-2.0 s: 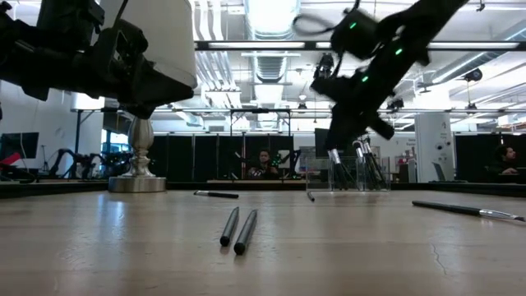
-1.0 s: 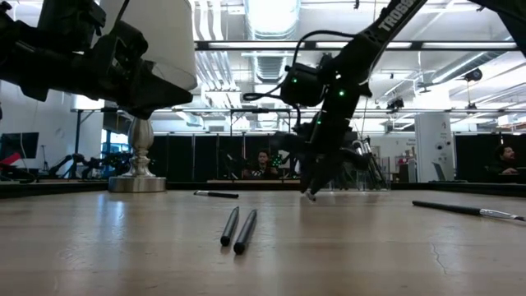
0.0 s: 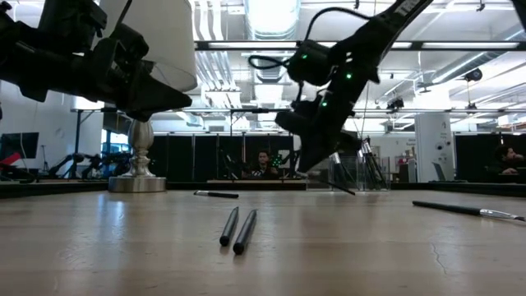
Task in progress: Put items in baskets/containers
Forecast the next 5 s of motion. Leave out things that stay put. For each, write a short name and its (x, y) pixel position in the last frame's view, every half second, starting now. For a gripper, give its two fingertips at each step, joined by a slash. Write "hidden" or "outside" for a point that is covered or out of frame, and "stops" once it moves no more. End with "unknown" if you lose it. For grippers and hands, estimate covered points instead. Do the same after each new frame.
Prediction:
thin black makeup brush: (325, 183) (345, 138) (342, 138) (338, 143) (337, 162) (339, 168) stops
black and silver makeup brush: (468, 211) (468, 211) (468, 211) (468, 211) (468, 211) (468, 211) (468, 211) (468, 211) (468, 211) (460, 211) (446, 211)
robot's left gripper: (190, 101)/(189, 99) (189, 102)/(189, 100) (189, 102)/(189, 100) (189, 102)/(188, 101) (189, 103)/(188, 101) (189, 103)/(188, 101) (186, 115)/(186, 114) (179, 135)/(179, 135) (179, 139)/(179, 139) (180, 150)/(180, 150) (184, 154)/(184, 154)
robot's right gripper: (300, 171)/(300, 171) (327, 123)/(327, 123) (349, 94)/(349, 94) (331, 115)/(332, 115) (330, 131)/(331, 131) (332, 113)/(335, 114) (315, 89)/(315, 89) (340, 136)/(340, 136) (465, 175)/(451, 172) (516, 215)/(468, 201) (495, 202)/(448, 189)

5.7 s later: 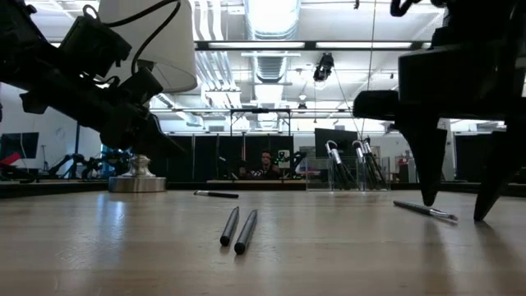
black and silver makeup brush: (426, 211) (387, 211) (331, 210) (298, 208) (278, 206) (281, 206) (289, 198) (302, 163) (316, 128) (317, 123) (308, 151)
long black makeup brush: (246, 232) (246, 232) (246, 232) (246, 232) (247, 231) (248, 231) (250, 231) (253, 231) (255, 230) (260, 230) (263, 230)
robot's right gripper: (479, 222)/(433, 209) (425, 214)/(401, 208) (399, 218)/(378, 212) (311, 178)/(293, 172) (274, 205)/(258, 199) (273, 222)/(262, 218) (261, 213)/(260, 212) (261, 174)/(260, 174) (292, 59)/(293, 59) (318, 98)/(319, 98) (304, 127)/(305, 128)

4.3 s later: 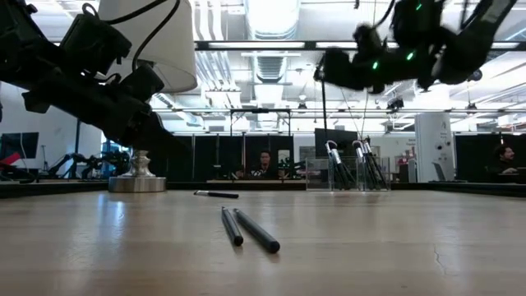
black and silver makeup brush: (324, 107) (307, 146) (310, 157) (316, 164) (321, 166) stops
long black makeup brush: (256, 230) (265, 230) (261, 230) (261, 230) (263, 230) (263, 230) (264, 229) (263, 229) (250, 231) (236, 233) (243, 230)
slim black makeup brush: (232, 226) (232, 226) (232, 226) (232, 226) (232, 226) (232, 226) (230, 226) (224, 226) (214, 227) (203, 228) (192, 229)
robot's right gripper: (320, 78)/(321, 79) (305, 121)/(306, 122) (308, 136)/(309, 136) (312, 136)/(317, 138) (300, 117)/(301, 117) (278, 133)/(279, 133) (243, 196)/(257, 200) (228, 189)/(244, 194) (198, 175)/(217, 183) (195, 213)/(214, 219) (208, 212)/(224, 214)

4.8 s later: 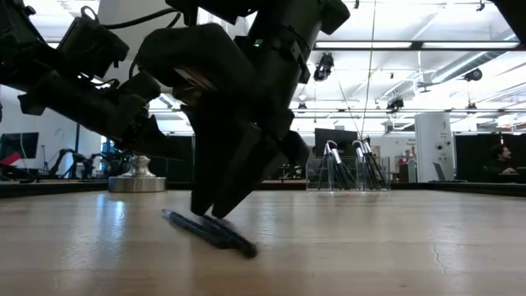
long black makeup brush: (228, 234) (264, 225) (299, 215) (302, 131) (294, 183) (300, 199) (310, 197) (317, 196) (321, 196) (321, 190) (322, 161)
slim black makeup brush: (197, 229) (184, 230) (171, 231) stops
robot's right gripper: (200, 211)/(217, 214) (222, 215)/(235, 216) (255, 221)/(257, 220) (261, 137)/(261, 137) (296, 93)/(296, 93) (267, 165)/(270, 164) (269, 188)/(272, 186) (281, 189)/(288, 187) (289, 197)/(293, 196) (291, 193)/(291, 193) (291, 125)/(291, 125)

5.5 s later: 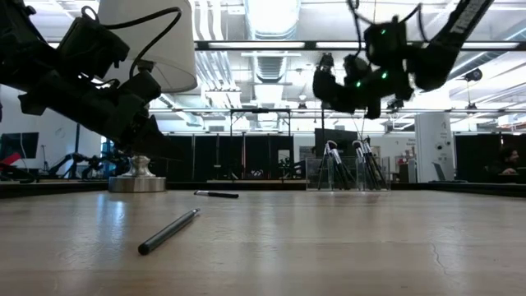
long black makeup brush: (324, 132) (321, 148) (319, 161) (318, 163) (316, 166) stops
robot's left gripper: (185, 156)/(185, 156) (185, 156)/(185, 156) (185, 155)/(185, 155) (185, 155)/(185, 155) (186, 155)/(186, 155) (185, 155)/(185, 155) (178, 155)/(178, 155) (171, 151)/(171, 151) (175, 148)/(175, 148) (178, 144)/(178, 144) (182, 120)/(184, 115)
robot's right gripper: (321, 104)/(321, 105) (311, 129)/(311, 129) (315, 135)/(315, 135) (316, 140)/(316, 140) (315, 138)/(321, 139) (312, 130)/(313, 130) (270, 124)/(272, 125) (228, 179)/(236, 179) (228, 194)/(232, 194) (232, 197)/(233, 197) (238, 148)/(238, 148)

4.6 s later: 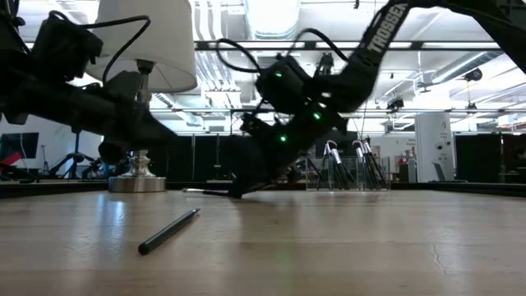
black brush with silver ferrule: (212, 193) (215, 195) (215, 195) (215, 195) (215, 195) (218, 196) (218, 196) (219, 196) (219, 196) (221, 196) (224, 196)
robot's left gripper: (178, 143)/(179, 141) (182, 121)/(184, 116) (179, 133)/(181, 129) (179, 135)/(181, 131) (179, 135)/(181, 131) (180, 132)/(182, 128) (174, 155)/(175, 153) (189, 158)/(189, 160) (185, 178)/(184, 180) (193, 195)/(191, 197) (190, 206)/(189, 207)
robot's right gripper: (231, 196)/(232, 196) (243, 152)/(244, 152) (233, 172)/(239, 172) (214, 194)/(221, 194) (215, 203)/(216, 203) (217, 185)/(217, 185) (232, 177)/(233, 177) (255, 171)/(258, 173) (298, 130)/(297, 133) (307, 124)/(305, 128) (304, 120)/(303, 124)

